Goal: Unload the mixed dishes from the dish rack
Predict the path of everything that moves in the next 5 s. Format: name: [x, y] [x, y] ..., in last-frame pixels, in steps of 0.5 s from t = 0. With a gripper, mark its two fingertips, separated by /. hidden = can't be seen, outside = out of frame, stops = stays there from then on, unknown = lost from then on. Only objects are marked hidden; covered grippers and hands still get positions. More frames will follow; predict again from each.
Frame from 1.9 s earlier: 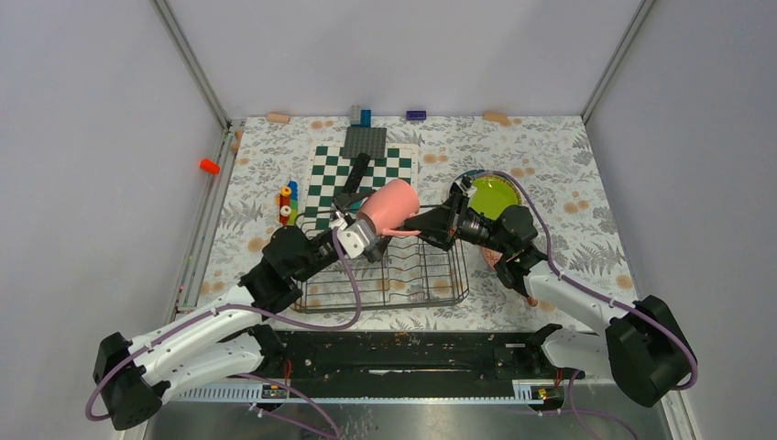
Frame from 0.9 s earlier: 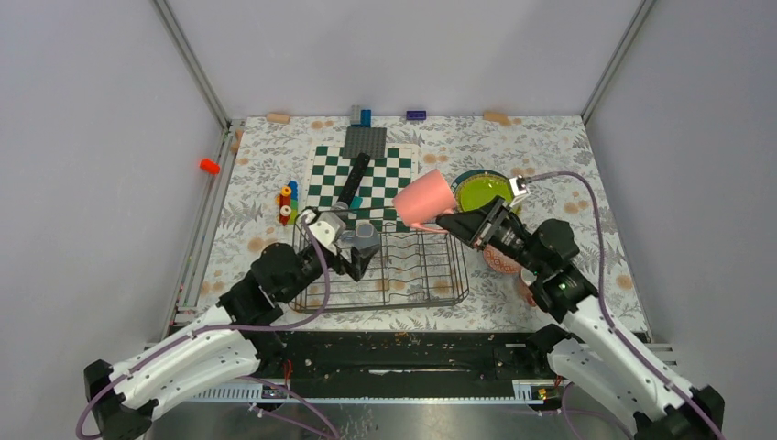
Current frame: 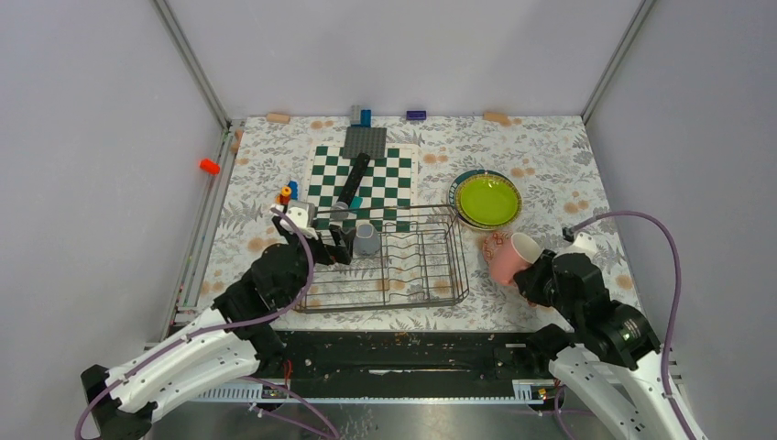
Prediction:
large pink mug: [515, 259] [499, 277] [494, 282] stops
robot's left gripper: [318, 221]/[354, 228] [320, 222]/[356, 229] [322, 221]/[358, 230] [326, 221]/[361, 231] [329, 220]/[364, 231] [330, 221]/[365, 232] [331, 221]/[366, 233] [333, 221]/[368, 233] [343, 225]/[377, 236] [347, 223]/[380, 232] [352, 223]/[384, 234]
robot's right gripper: [517, 275]/[521, 276] [504, 291]/[509, 292] [500, 295]/[505, 296] [501, 292]/[505, 293] [500, 293]/[504, 294] [492, 298]/[503, 299] [485, 299]/[511, 303] [480, 295]/[514, 299] [489, 265]/[519, 269] [484, 260]/[516, 263] [486, 260]/[518, 263]

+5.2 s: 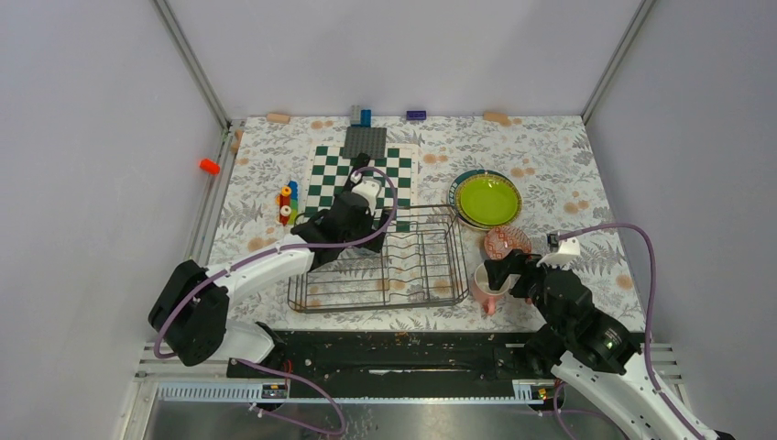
small grey-blue cup: hidden [367, 239] [367, 239] [373, 230] [383, 214] [390, 219] [392, 224] [407, 222] [443, 218] [476, 228] [485, 234]
robot's left gripper: [353, 224]/[381, 234] [358, 226]/[375, 232] [354, 222]/[372, 228] [351, 210]/[368, 211] [364, 206]/[372, 203] [372, 209]/[374, 207] [381, 213]/[381, 212] [380, 210]/[379, 209] [356, 212]/[367, 205] [327, 221]/[350, 211] [323, 226]/[351, 218]
robot's right gripper: [486, 261]/[518, 263] [487, 260]/[520, 262] [480, 258]/[511, 259] [454, 251]/[478, 247] [419, 246]/[434, 234] [417, 223]/[428, 218] [400, 218]/[403, 214] [404, 220]/[404, 220] [447, 219]/[447, 219] [506, 229]/[507, 229] [497, 236]/[498, 236]

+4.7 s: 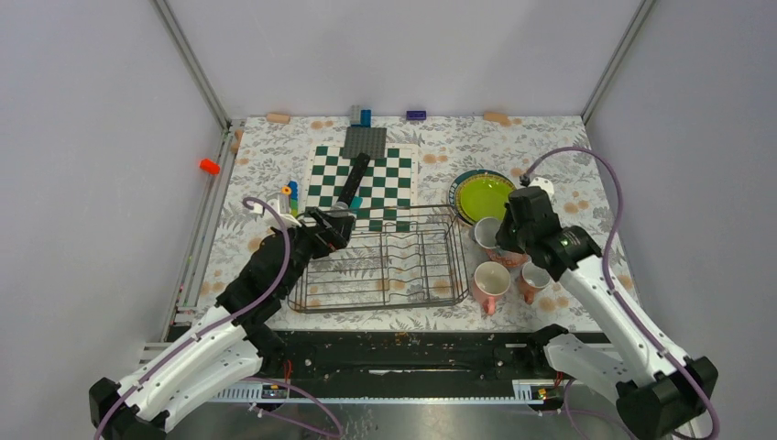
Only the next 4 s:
small grey-blue cup: [488, 235] [482, 233] [477, 235] [473, 239] stops
robot's left gripper: [325, 225]/[352, 216] [321, 226]/[350, 219] [322, 227]/[353, 221] [323, 227]/[354, 222] [324, 227]/[355, 222] [324, 227]/[355, 222] [315, 226]/[346, 220] [278, 235]/[309, 221] [263, 242]/[294, 225]
robot's right gripper: [501, 235]/[501, 235] [496, 237]/[497, 237] [490, 239]/[491, 239] [488, 245]/[489, 245] [485, 247]/[485, 247] [477, 244]/[491, 246] [488, 214]/[524, 225] [529, 221]/[559, 240] [525, 221]/[556, 240]

